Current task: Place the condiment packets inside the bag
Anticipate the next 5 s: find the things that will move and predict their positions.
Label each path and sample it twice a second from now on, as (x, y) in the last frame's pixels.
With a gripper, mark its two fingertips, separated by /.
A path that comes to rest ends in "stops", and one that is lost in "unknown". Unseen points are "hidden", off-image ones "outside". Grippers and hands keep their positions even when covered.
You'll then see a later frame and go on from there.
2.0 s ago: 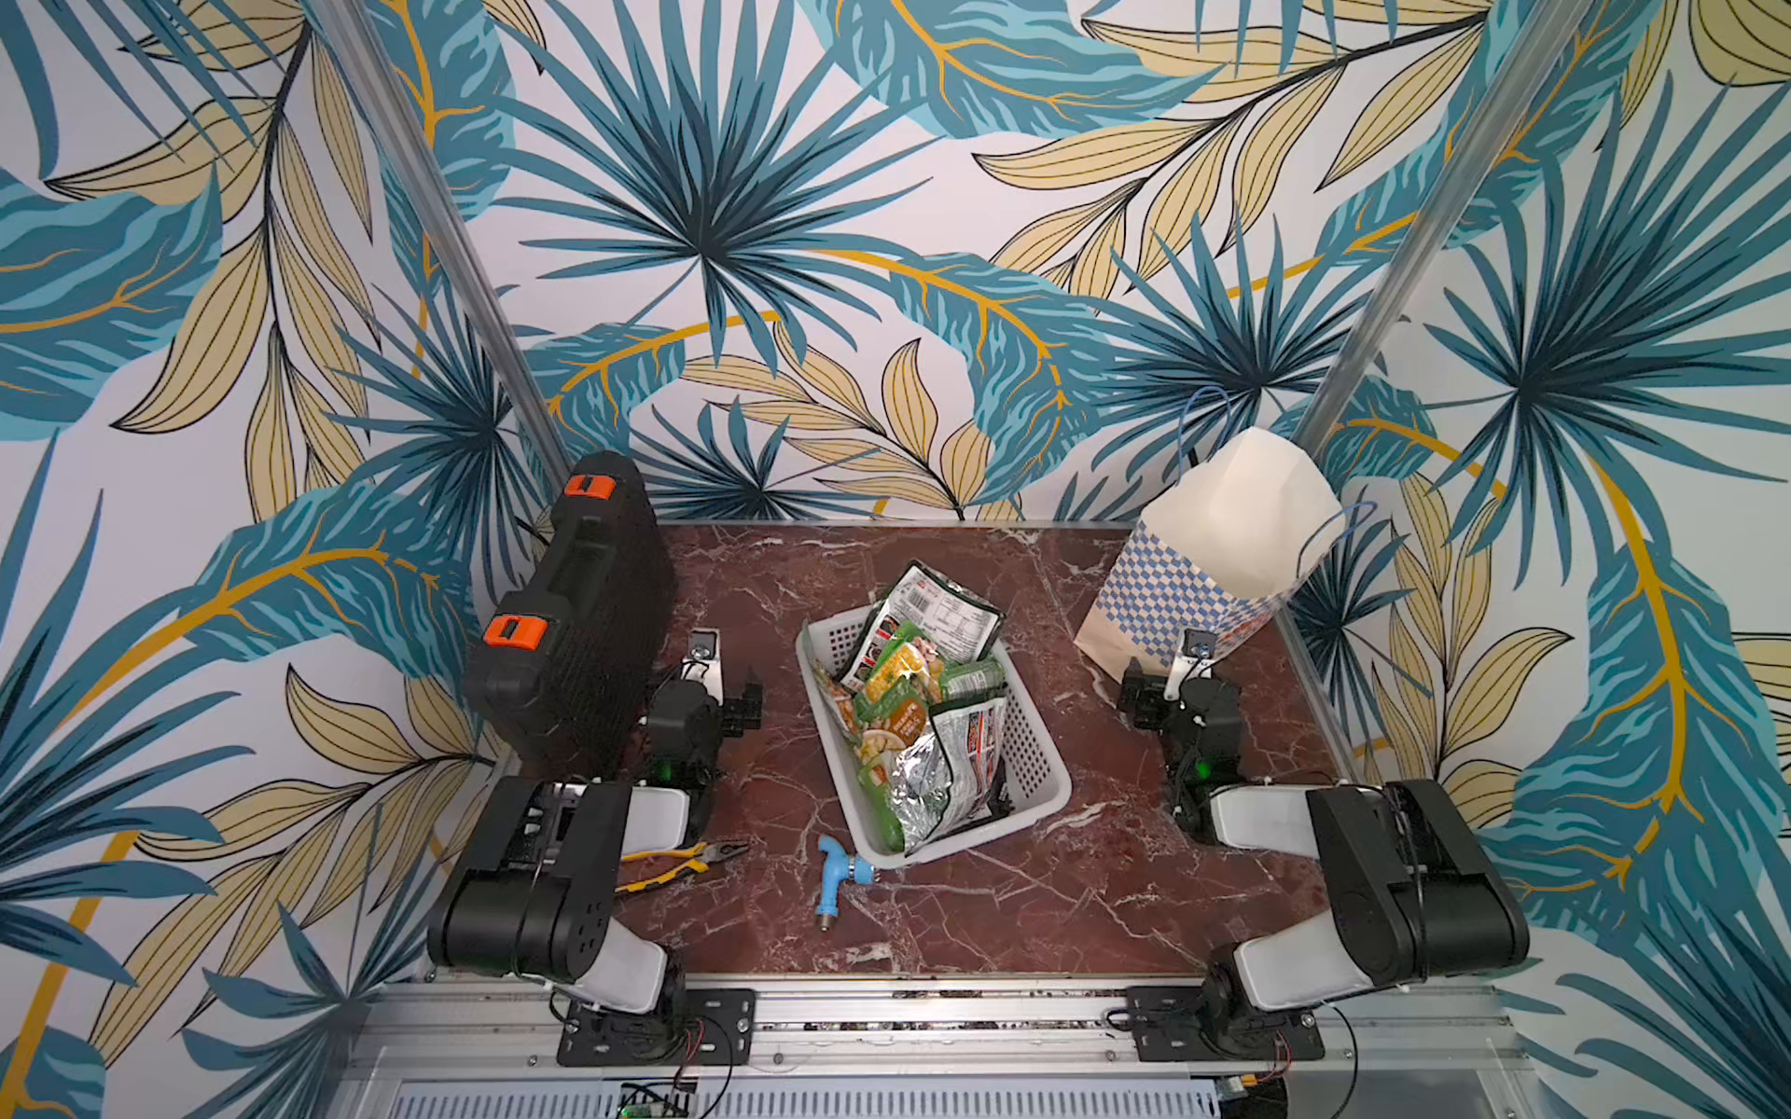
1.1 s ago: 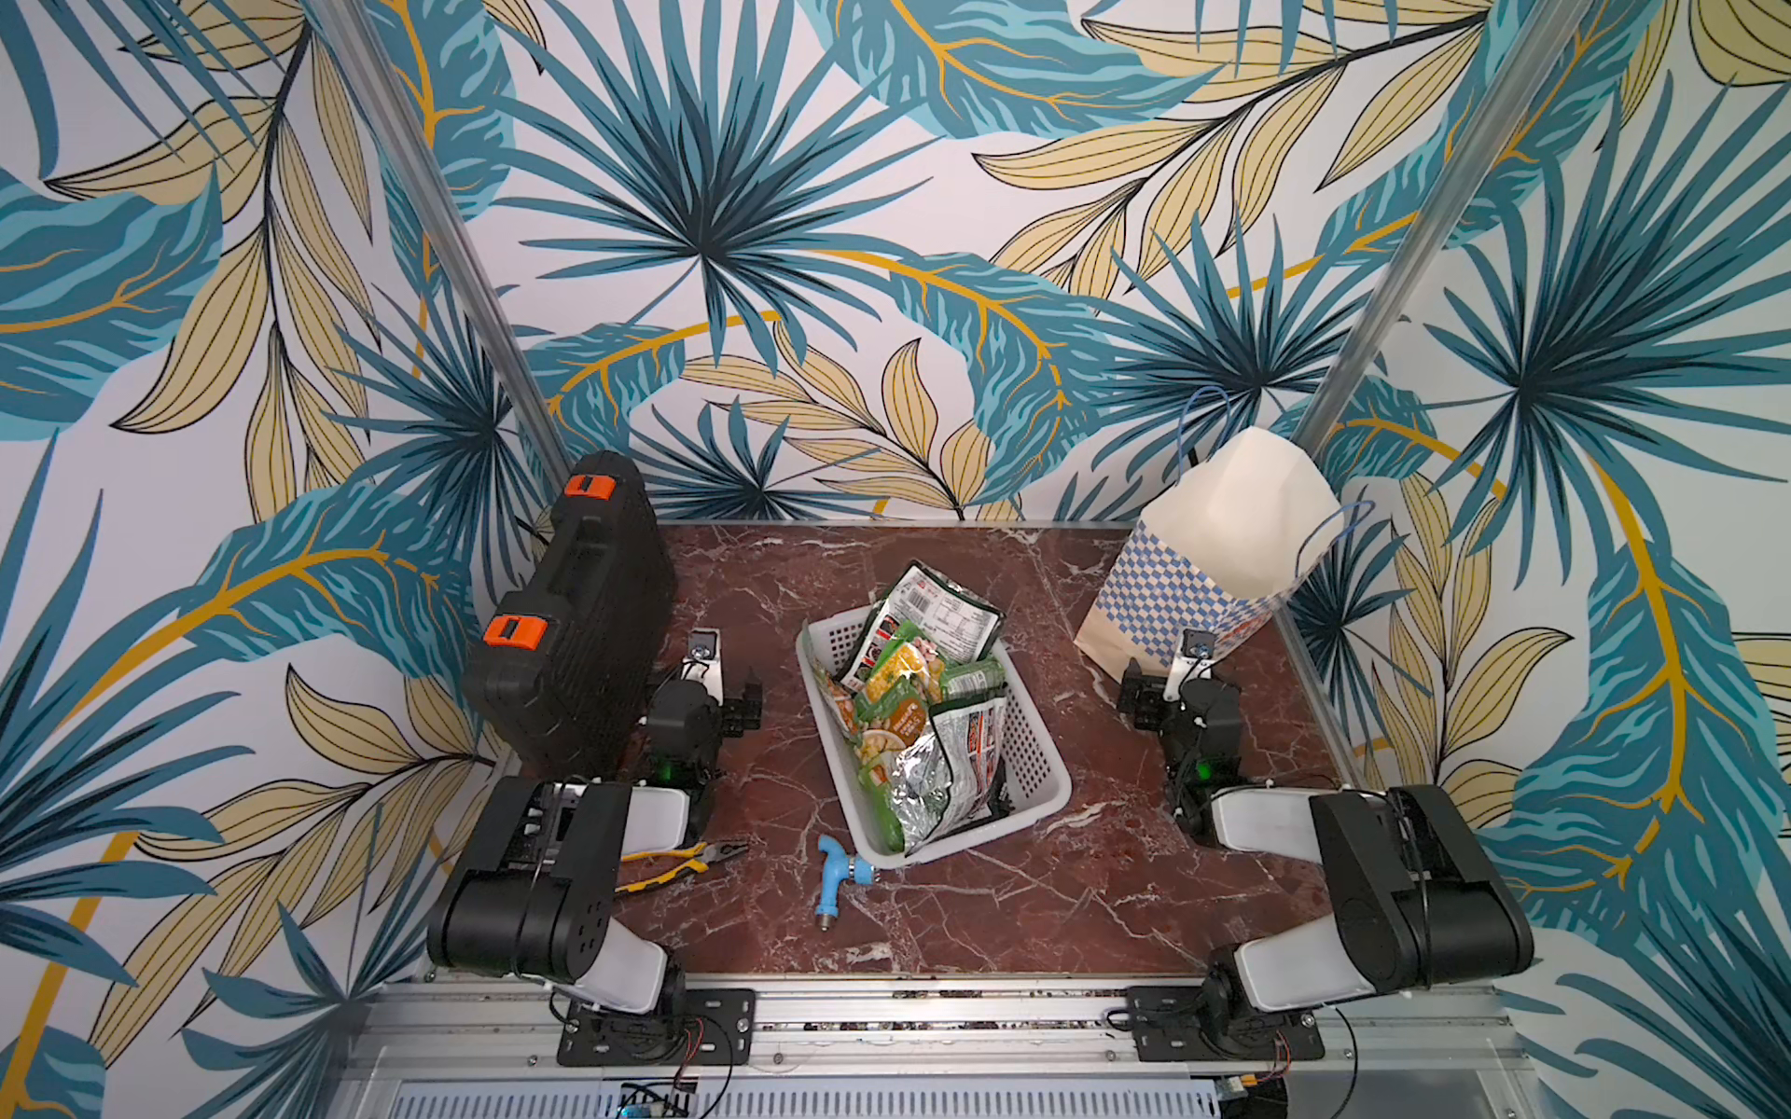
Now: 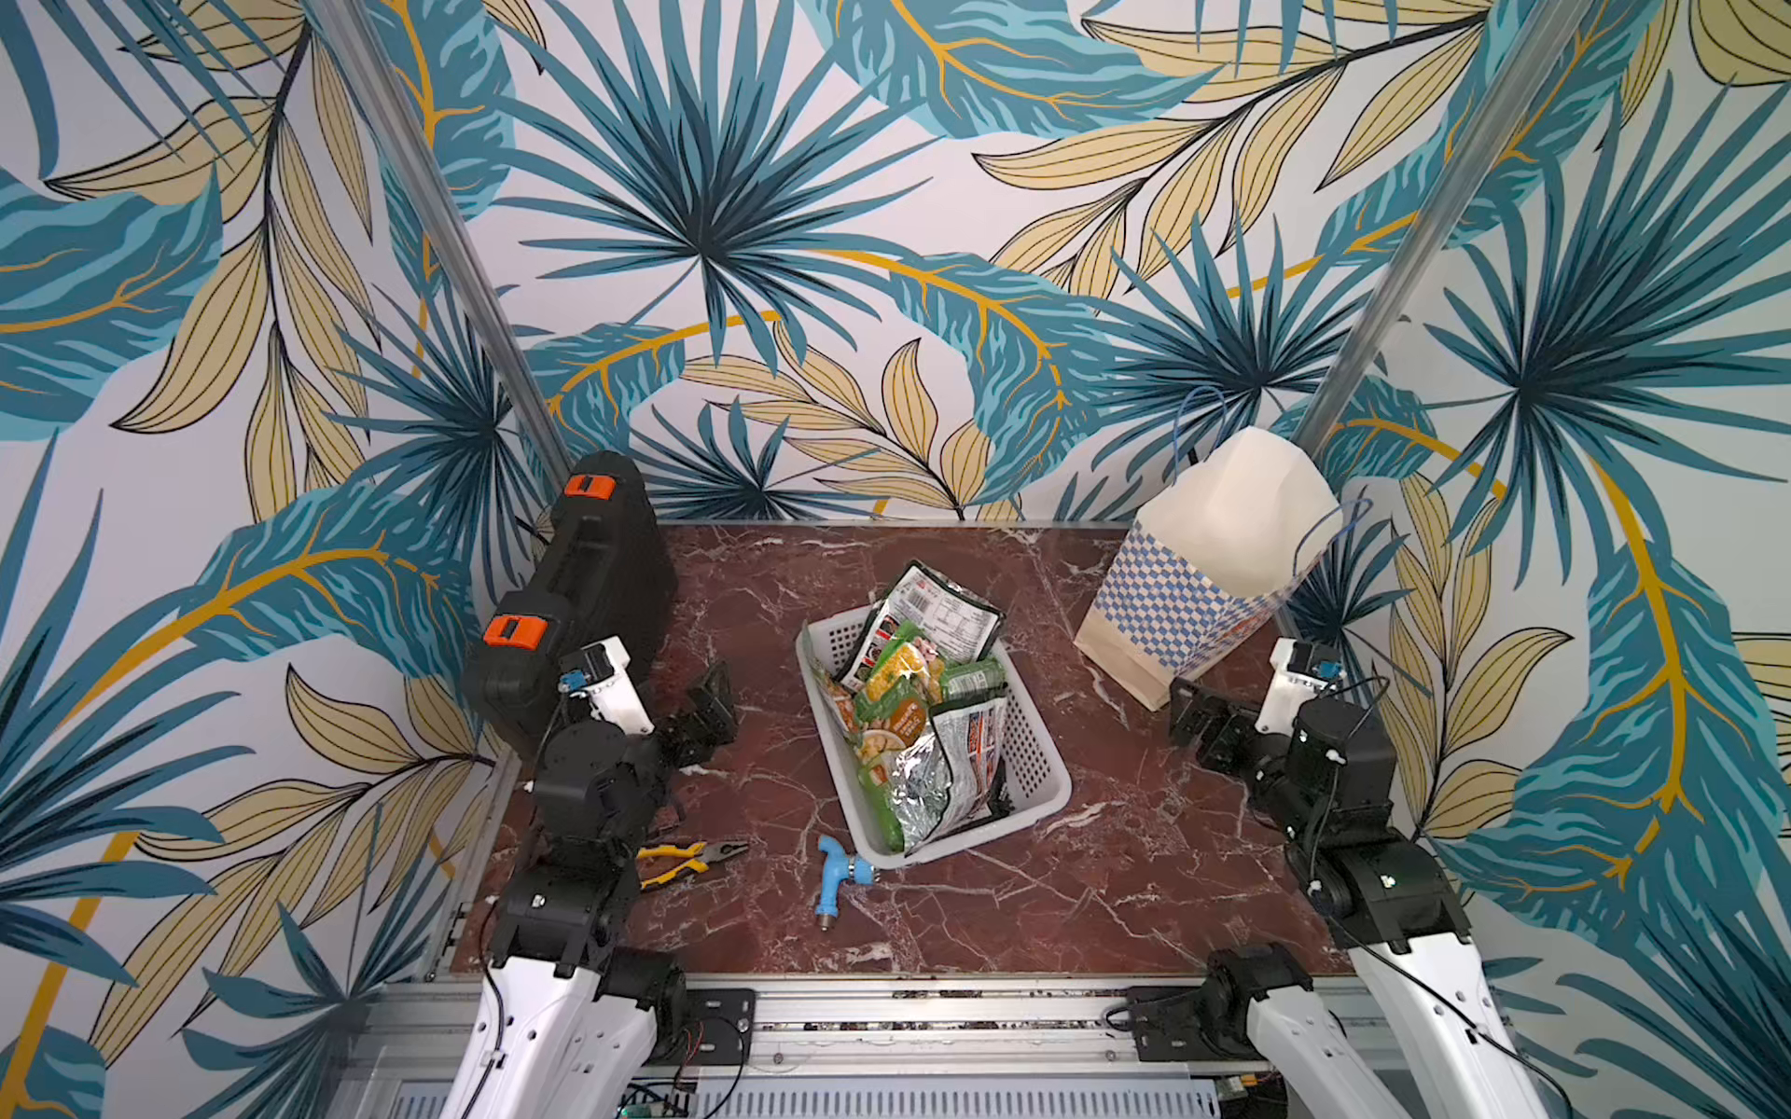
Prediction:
white plastic basket: (932, 733) (932, 733) (930, 733) (920, 731) (867, 703) (837, 686) stops
blue checkered paper bag: (1209, 568) (1209, 568) (1209, 568) (1209, 568) (1209, 568) (1209, 568) (1209, 568) (1209, 568) (1185, 567) (1125, 566) (1065, 565)
large silver packet: (946, 764) (946, 764) (944, 763) (934, 761) (871, 736) (838, 713) (828, 702) stops
green and white packet: (968, 711) (968, 711) (967, 711) (959, 713) (905, 694) (873, 685) stops
orange packet with green top: (848, 711) (848, 711) (845, 706) (827, 673) (781, 645) (750, 630) (733, 624) stops
white packet with dark border: (926, 624) (926, 624) (926, 624) (924, 621) (879, 604) (846, 591) (831, 585) stops
yellow and green packet: (904, 677) (904, 677) (903, 676) (899, 670) (856, 648) (827, 634) stops
green soup packet with orange label: (890, 736) (890, 736) (889, 735) (880, 729) (828, 700) (801, 682) stops
robot's left gripper: (653, 687)/(725, 666) (708, 736)/(756, 703) (796, 758)/(844, 730) (805, 696)/(832, 679) (737, 641)/(776, 612) (693, 635)/(749, 602) (670, 651)/(734, 617) (690, 670)/(753, 638) stops
robot's right gripper: (1174, 685)/(1248, 708) (1102, 725)/(1155, 738) (1058, 748)/(1099, 763) (997, 772)/(1032, 779) (925, 711)/(953, 719) (880, 654)/(908, 662) (970, 595)/(1027, 595) (1116, 511)/(1189, 527) (1129, 511)/(1183, 520) (1114, 519)/(1121, 520) (1001, 530)/(1003, 530)

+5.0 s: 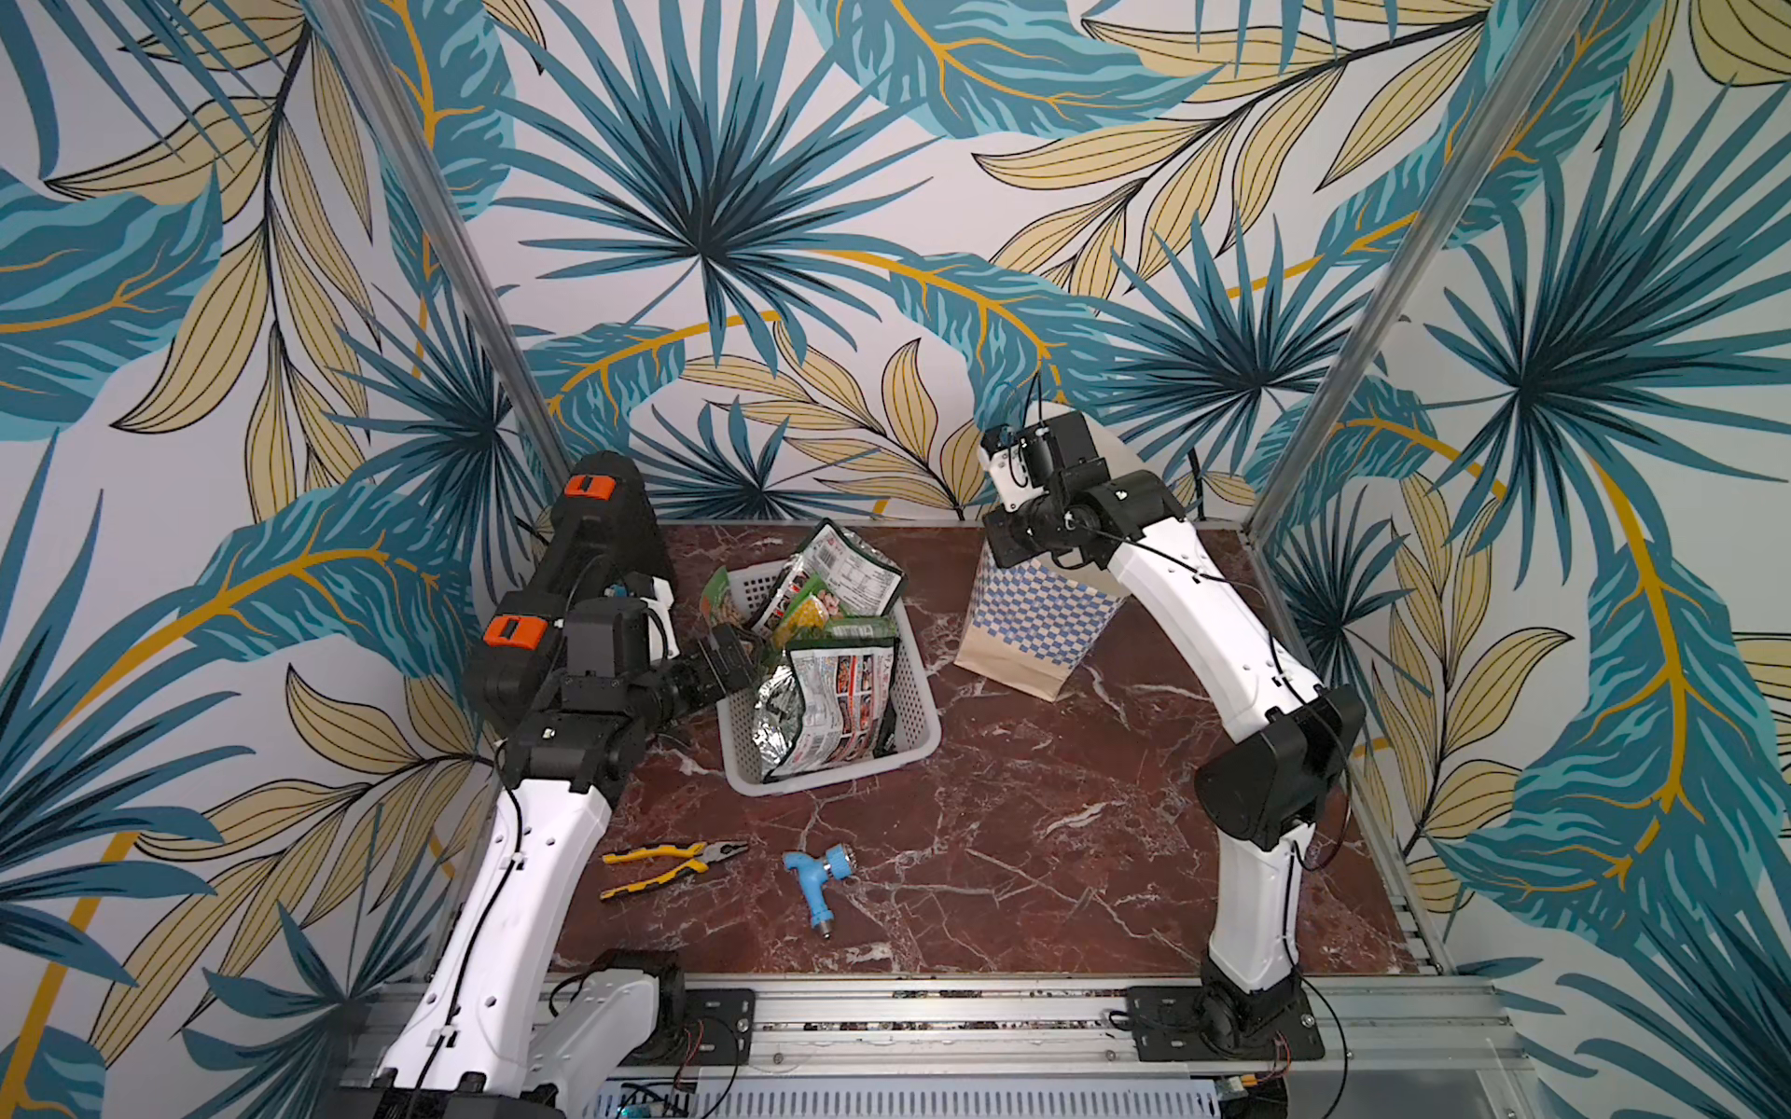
blue checkered paper bag: (1061, 565) (1016, 557) (1007, 557) stops
large silver packet: (828, 702) (828, 702) (828, 702) (828, 702) (828, 702) (828, 702) (829, 702) (831, 702) (834, 697) (835, 619) (886, 501)
robot's left gripper: (697, 672)/(759, 641) (696, 673)/(758, 642) (696, 676)/(757, 645) (699, 691)/(761, 662) (698, 742)/(761, 715) (707, 748)/(767, 723) (768, 746)/(825, 733) (773, 694)/(832, 689) (812, 670)/(813, 670) (809, 585)/(811, 585) (834, 457)/(836, 457)
robot's right gripper: (997, 531)/(998, 530) (947, 515)/(952, 511) (924, 527)/(956, 503) (981, 559)/(1030, 538) (1028, 697)/(1081, 684) (1023, 693)/(1076, 689) (1029, 634)/(1083, 637) (1036, 619)/(1090, 621) (1046, 680)/(1106, 682) (1076, 722)/(1143, 727) (1086, 729)/(1154, 739)

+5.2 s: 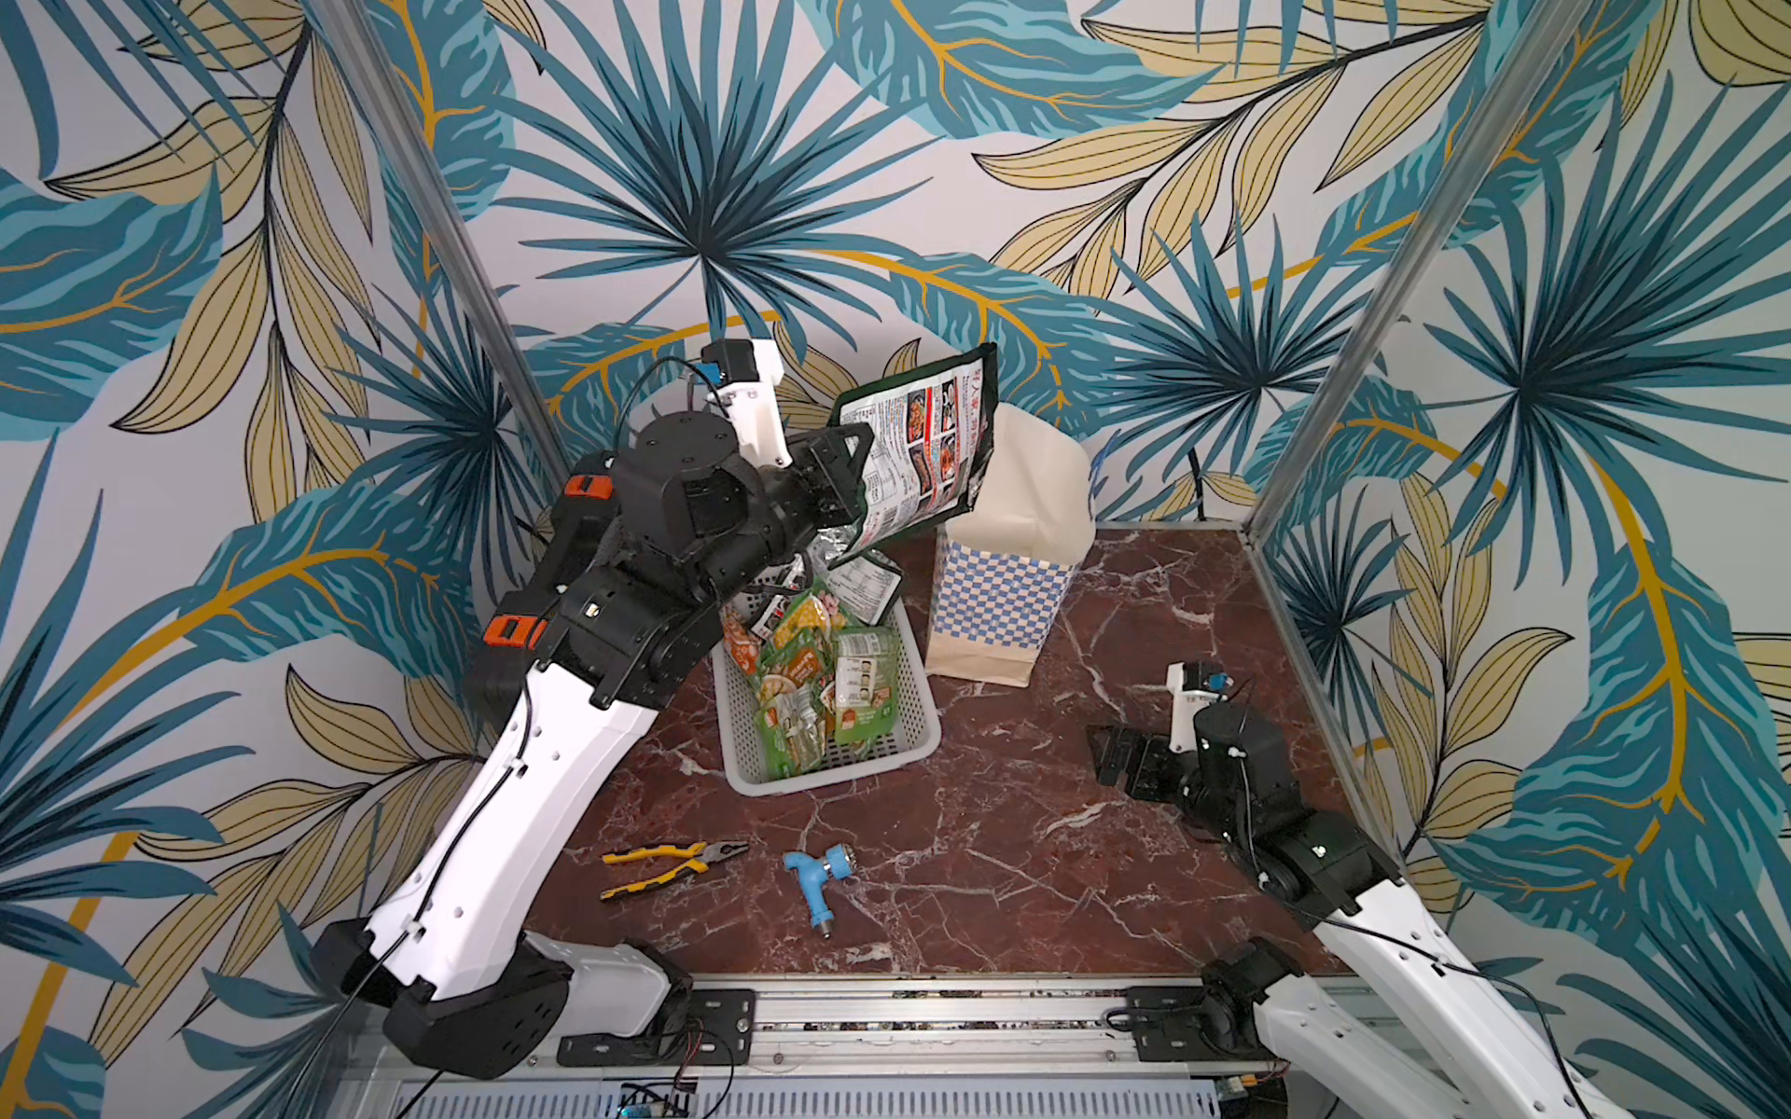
large silver packet: (907, 453) (956, 437) (982, 439) (984, 509) (980, 562) stops
robot's left gripper: (871, 431)/(873, 430) (958, 400)/(961, 399) (1001, 405)/(1003, 404) (1003, 444)/(1036, 432) (971, 418)/(1044, 405) (831, 563)/(917, 572) (729, 641)/(804, 627) (732, 664)/(802, 648) (714, 680)/(784, 661) stops
robot's right gripper: (1091, 730)/(1159, 741) (1102, 738)/(1171, 749) (1109, 746)/(1179, 758) (1099, 754)/(1167, 765) (1092, 758)/(1159, 767) (1061, 757)/(1122, 761) (1002, 739)/(1059, 732) (904, 714)/(961, 698) (841, 695)/(890, 683) (835, 700)/(871, 690) (875, 685)/(879, 684)

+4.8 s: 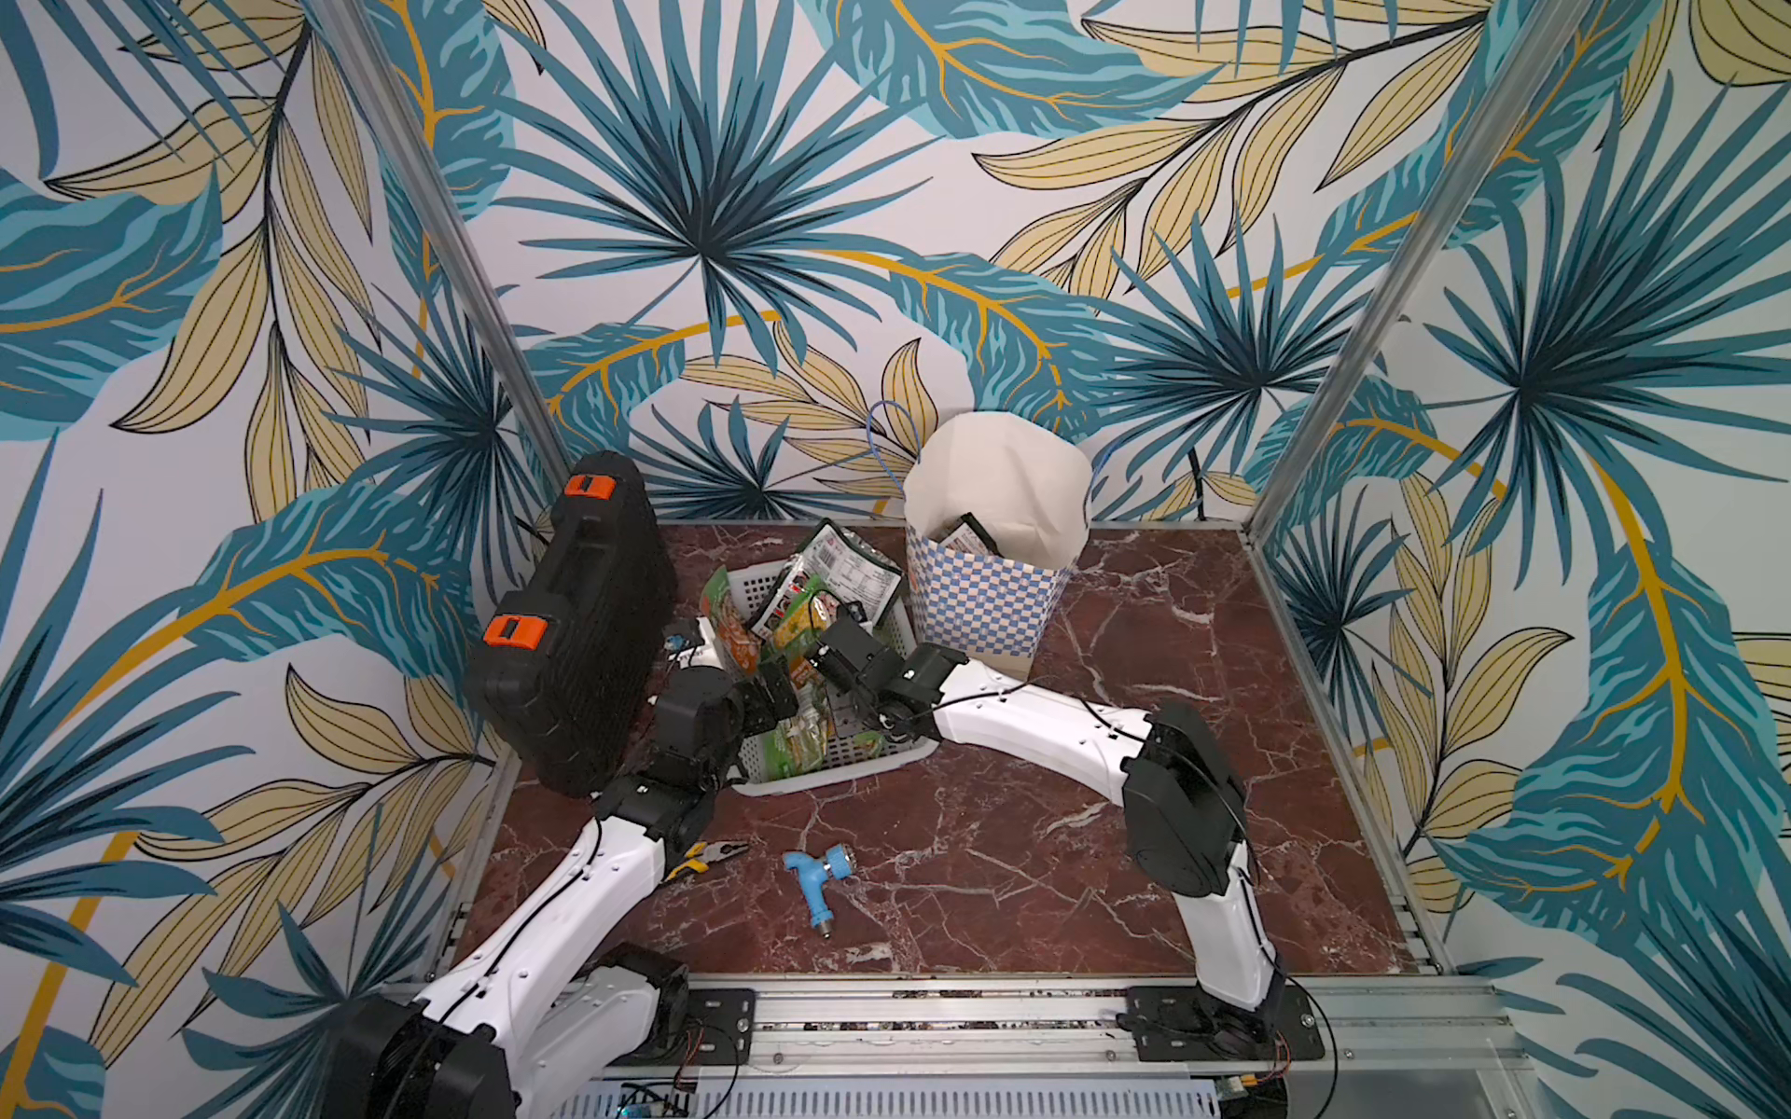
green and white packet: (859, 694) (884, 674) (956, 550) (1005, 467) hidden hidden hidden hidden hidden hidden hidden
orange and green packet: (845, 705) (848, 711) (855, 709) (861, 707) (865, 705) (859, 687) (877, 622) (928, 518) (961, 499) (977, 573) (977, 573)
robot's left gripper: (714, 681)/(782, 659) (738, 681)/(803, 663) (789, 681)/(854, 675) (833, 688)/(877, 687) (848, 693)/(882, 694) (864, 687)/(867, 687) (846, 619)/(850, 618) (891, 495)/(894, 494) (953, 443)/(979, 443) (880, 503)/(949, 510) (765, 631)/(842, 629)
robot's right gripper: (852, 698)/(867, 693) (888, 672)/(891, 671) (929, 571)/(932, 570) (1022, 472)/(1026, 472) (995, 503)/(1042, 498) (1052, 585)/(1104, 578) (1075, 688)/(1125, 684) (1058, 733)/(1123, 730) (1046, 737)/(1116, 735) (1041, 747)/(1109, 743) (1014, 752)/(1077, 744)

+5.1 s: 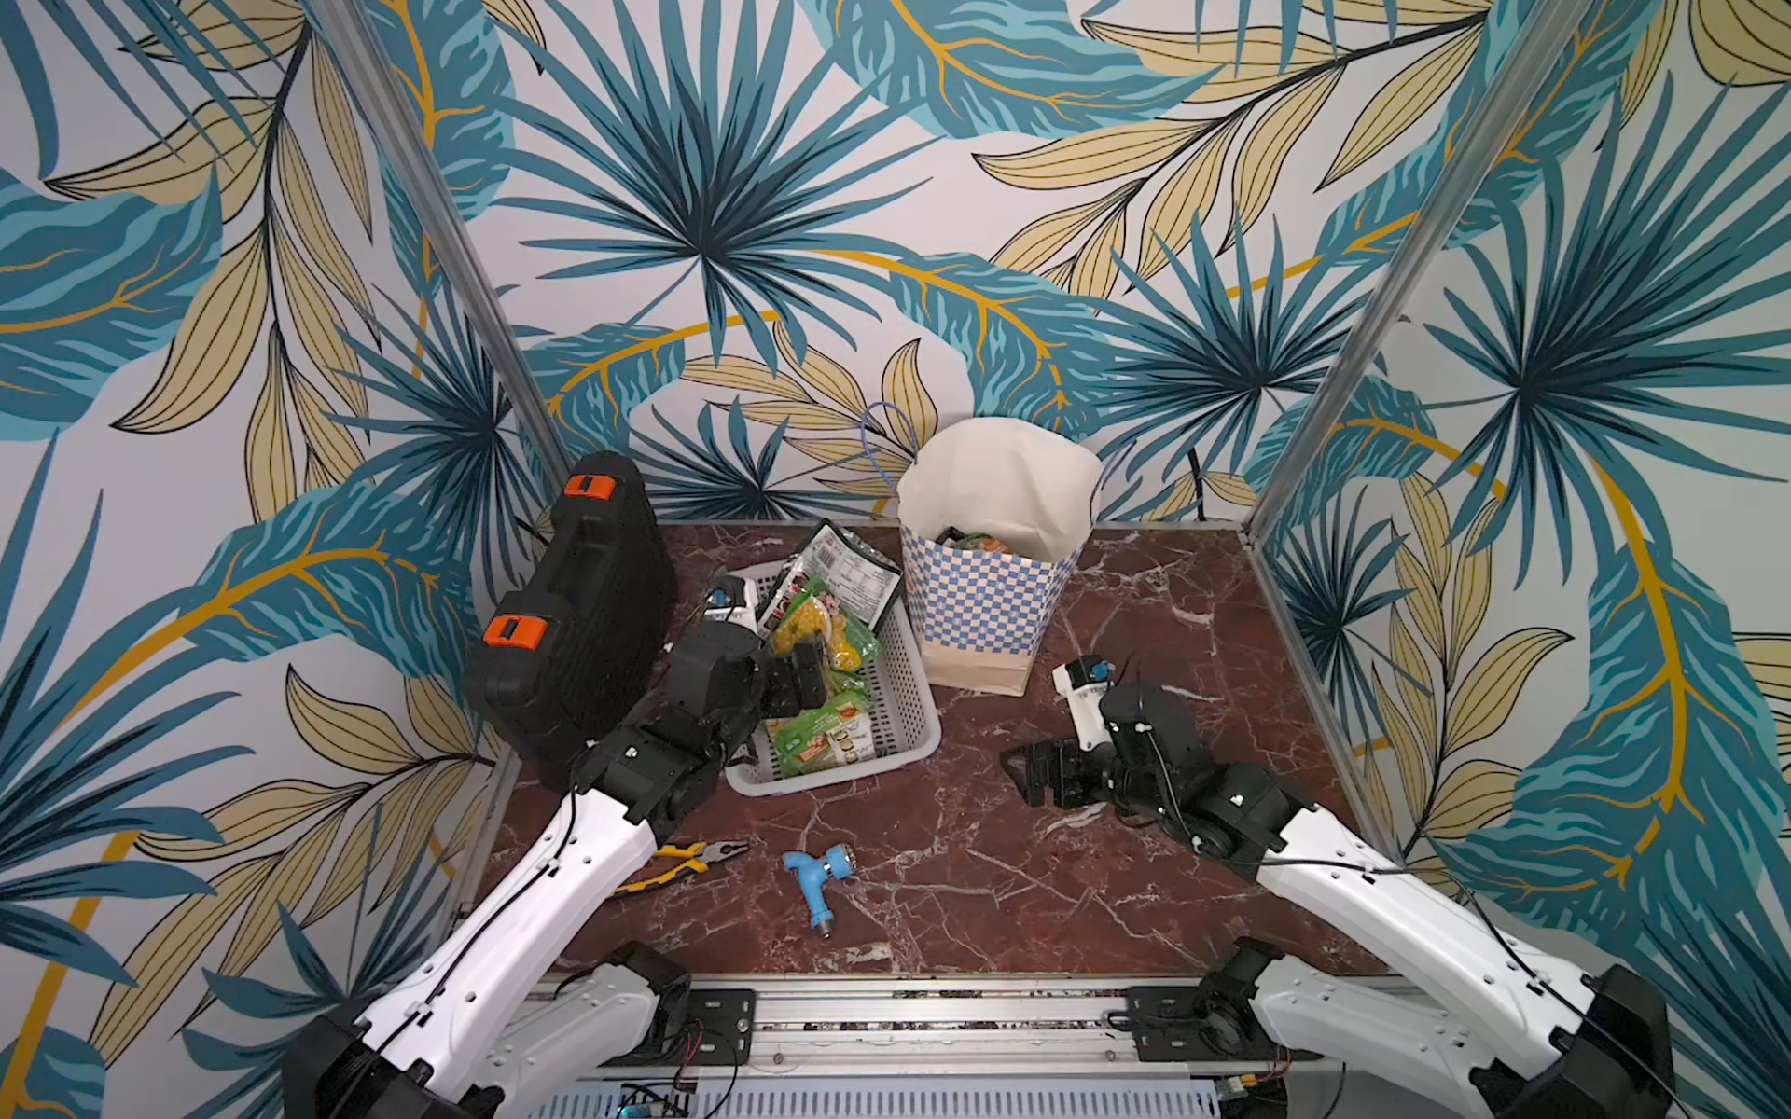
light green packet: (825, 739) (825, 739) (825, 739) (825, 739) (824, 740) (846, 676) (885, 567) (993, 482) (1038, 510) (1038, 562) (1038, 562)
robot's left gripper: (745, 654)/(821, 648) (718, 688)/(792, 679) (693, 692)/(766, 673) (694, 693)/(766, 673) (696, 694)/(767, 674) (691, 694)/(763, 673) (677, 692)/(750, 669) (681, 694)/(754, 672) (688, 696)/(761, 677) (700, 703)/(773, 685) (731, 695)/(804, 674)
robot's right gripper: (1001, 758)/(1062, 746) (914, 746)/(957, 719) (849, 721)/(879, 693) (837, 716)/(848, 702) (829, 719)/(837, 707) (845, 675)/(846, 674) (904, 557)/(905, 556) (1047, 447)/(1049, 447) (1020, 455)/(1059, 453) (1047, 569)/(1118, 556) (1077, 713)/(1151, 705)

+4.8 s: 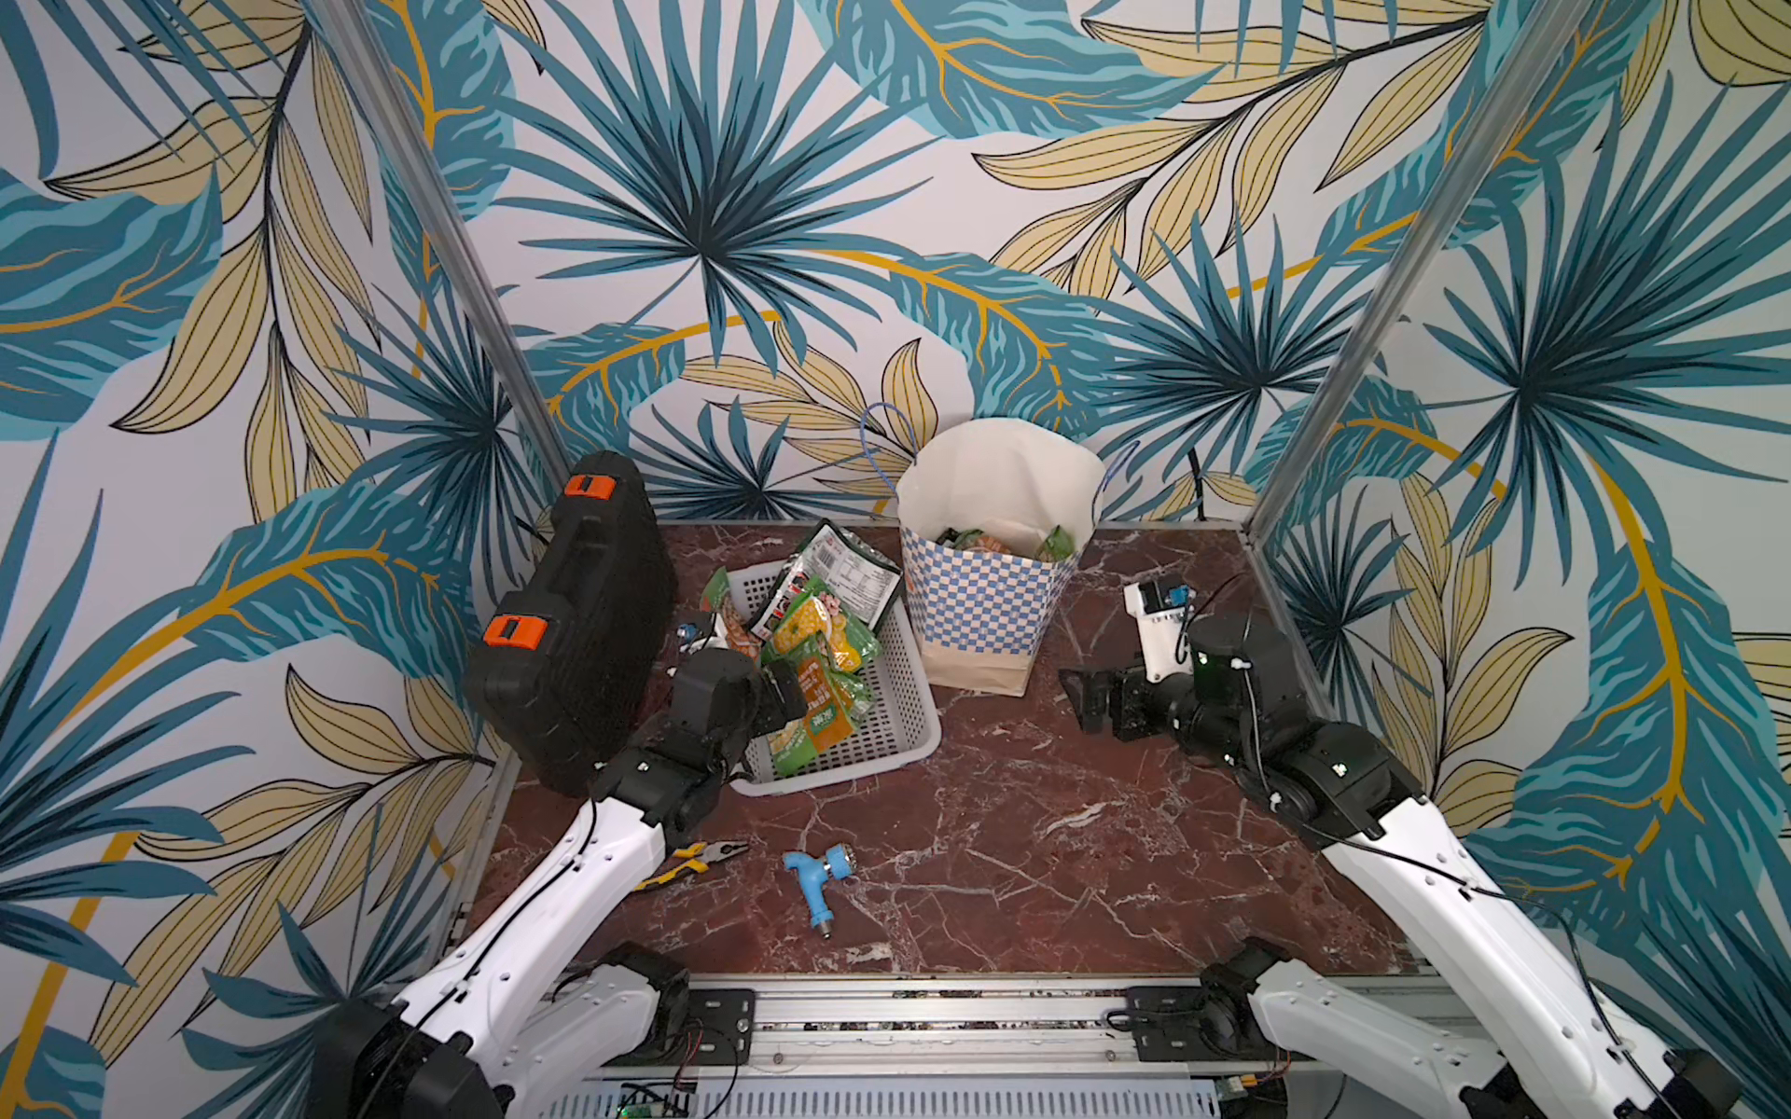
orange packet with green top: (730, 624) (730, 624) (734, 622) (737, 619) (753, 597) (822, 537) (931, 458) (1004, 451) (998, 548) (996, 570) (996, 571)
robot's left gripper: (724, 690)/(794, 667) (722, 673)/(788, 654) (705, 629)/(760, 614) (702, 618)/(734, 607) (744, 585)/(745, 585) (808, 524)/(810, 524) (914, 449)/(916, 449) (993, 428)/(996, 428) (950, 474)/(1006, 480) (835, 587)/(907, 601) (732, 671)/(807, 665)
robot's right gripper: (1062, 673)/(1135, 658) (1080, 741)/(1153, 742) (1074, 737)/(1144, 742) (1069, 737)/(1139, 743) (1069, 737)/(1138, 744) (1083, 741)/(1151, 748) (1090, 743)/(1158, 751) (1087, 750)/(1154, 756) (1068, 767)/(1130, 764) (1042, 767)/(1097, 761) (1000, 754)/(1046, 746)

